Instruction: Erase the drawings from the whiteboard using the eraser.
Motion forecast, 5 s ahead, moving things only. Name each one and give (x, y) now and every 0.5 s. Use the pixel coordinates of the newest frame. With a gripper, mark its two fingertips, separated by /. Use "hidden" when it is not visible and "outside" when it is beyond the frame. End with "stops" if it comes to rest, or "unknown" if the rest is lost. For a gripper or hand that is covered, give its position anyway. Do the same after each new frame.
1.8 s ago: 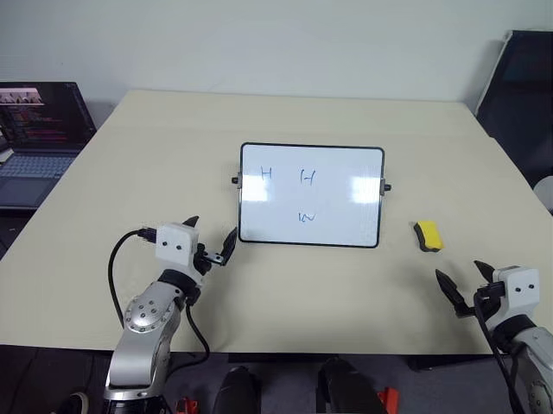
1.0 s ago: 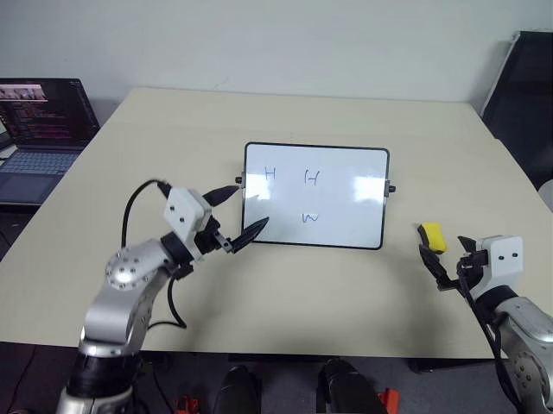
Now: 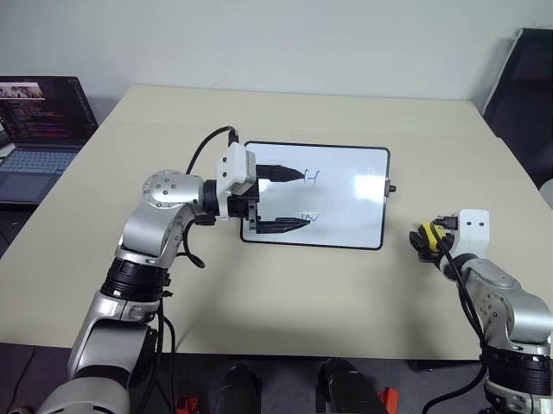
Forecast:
yellow and black eraser: (430, 237) (430, 237) (399, 221) (338, 188) (325, 178) (325, 176) (330, 171) (326, 184) (352, 192) (349, 200) (341, 208)
left gripper: (305, 176)/(311, 222) (293, 182)/(302, 225) (252, 208)/(272, 240) (242, 193)/(266, 222) (243, 184)/(267, 213) (244, 179)/(268, 208) (243, 181)/(267, 209) (240, 185)/(264, 211) (191, 182)/(223, 197) (187, 178)/(220, 192) (190, 177)/(223, 192)
right gripper: (410, 232)/(446, 227) (417, 228)/(440, 226) (383, 217)/(406, 212) (324, 187)/(344, 180) (313, 180)/(331, 171) (314, 179)/(330, 170) (320, 174)/(335, 165) (315, 187)/(331, 177) (334, 188)/(358, 185) (329, 194)/(354, 191) (321, 204)/(346, 198)

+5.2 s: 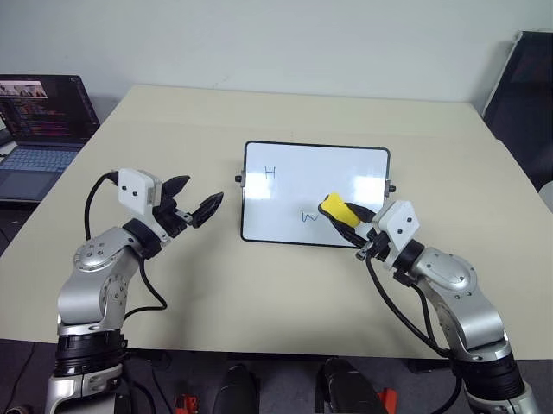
yellow and black eraser: (339, 211) (342, 219) (305, 190) (285, 181) (278, 181) (282, 176) (293, 179) (309, 188) (345, 217) (363, 232) (364, 231)
left gripper: (190, 177)/(224, 192) (197, 174)/(230, 191) (201, 174)/(232, 193) (215, 181)/(242, 204) (223, 185)/(248, 210) (225, 185)/(250, 211) (227, 189)/(251, 215) (229, 199)/(251, 226) (234, 206)/(255, 235) stops
right gripper: (320, 209)/(344, 202) (321, 216)/(347, 210) (288, 191)/(310, 180) (274, 185)/(289, 173) (268, 187)/(280, 175) (272, 182)/(283, 170) (282, 185)/(296, 172) (292, 193)/(314, 179) (326, 220)/(349, 208) (343, 233)/(367, 224) (345, 232)/(368, 224)

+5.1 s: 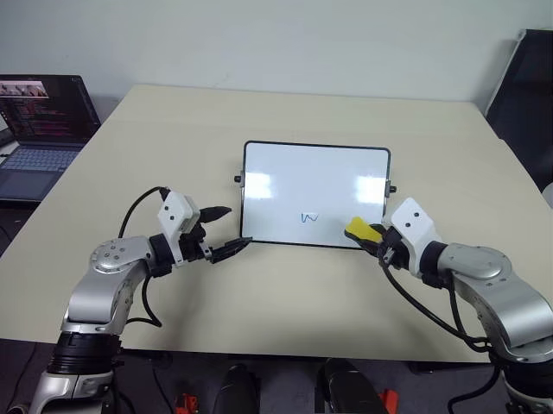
yellow and black eraser: (364, 231) (327, 208) (325, 212) (328, 216) (331, 220) (331, 202) (328, 197) (341, 210) (385, 222) (429, 233) (439, 237)
left gripper: (232, 210)/(252, 238) (240, 210)/(258, 241) (243, 220)/(257, 253) (243, 225)/(255, 259) (243, 228)/(256, 262) (246, 227)/(259, 261) (248, 226)/(261, 259) (268, 222)/(279, 257) (315, 218)/(319, 257) (362, 213)/(359, 257) (342, 202)/(347, 242)
right gripper: (345, 232)/(368, 224) (313, 210)/(333, 201) (314, 216)/(329, 204) (318, 220)/(330, 207) (321, 225)/(334, 212) (320, 206)/(334, 193) (317, 201)/(331, 188) (330, 213)/(347, 203) (374, 221)/(393, 214) (418, 229)/(439, 225) (424, 226)/(452, 228)

